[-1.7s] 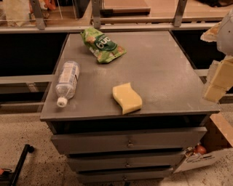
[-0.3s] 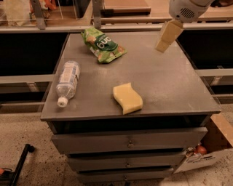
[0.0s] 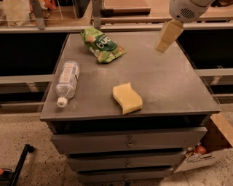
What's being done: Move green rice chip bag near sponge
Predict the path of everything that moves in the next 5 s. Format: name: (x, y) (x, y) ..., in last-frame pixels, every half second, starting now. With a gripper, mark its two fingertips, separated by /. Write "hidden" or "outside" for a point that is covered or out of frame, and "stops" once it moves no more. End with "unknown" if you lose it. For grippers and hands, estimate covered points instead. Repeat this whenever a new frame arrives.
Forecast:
robot gripper with tan fingers: (158, 53)/(157, 46) (139, 44)/(138, 38) (124, 39)/(124, 34) (111, 35)/(113, 32) (106, 36)/(108, 34) (104, 39)/(107, 38) (103, 43)/(106, 42) (99, 49)/(102, 48) (98, 52)/(101, 50) (96, 55)/(100, 52) (92, 57)/(96, 54)

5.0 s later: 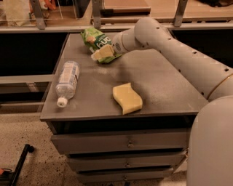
green rice chip bag: (103, 46) (99, 46) (95, 46) (95, 45) (102, 42) (110, 39) (119, 37) (127, 38) (139, 41) (147, 45) (150, 49)
robot gripper with tan fingers: (92, 57)/(96, 54) (91, 57)/(94, 54) (89, 57)/(92, 53) (92, 53)/(95, 51) (102, 45)/(104, 43) (111, 38)/(113, 37) (121, 36)/(123, 34) (131, 36)/(133, 34) (144, 40)/(146, 37) (154, 43)/(156, 40) (158, 47)/(160, 42)

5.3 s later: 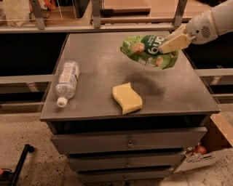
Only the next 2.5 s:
green rice chip bag: (150, 51) (149, 57) (147, 60) (144, 63) (143, 63) (142, 63)
robot gripper with tan fingers: (159, 49)/(161, 44) (158, 55)/(160, 48) (156, 58)/(158, 51) (154, 60)/(156, 52) (152, 60)/(154, 52) (151, 60)/(154, 52)

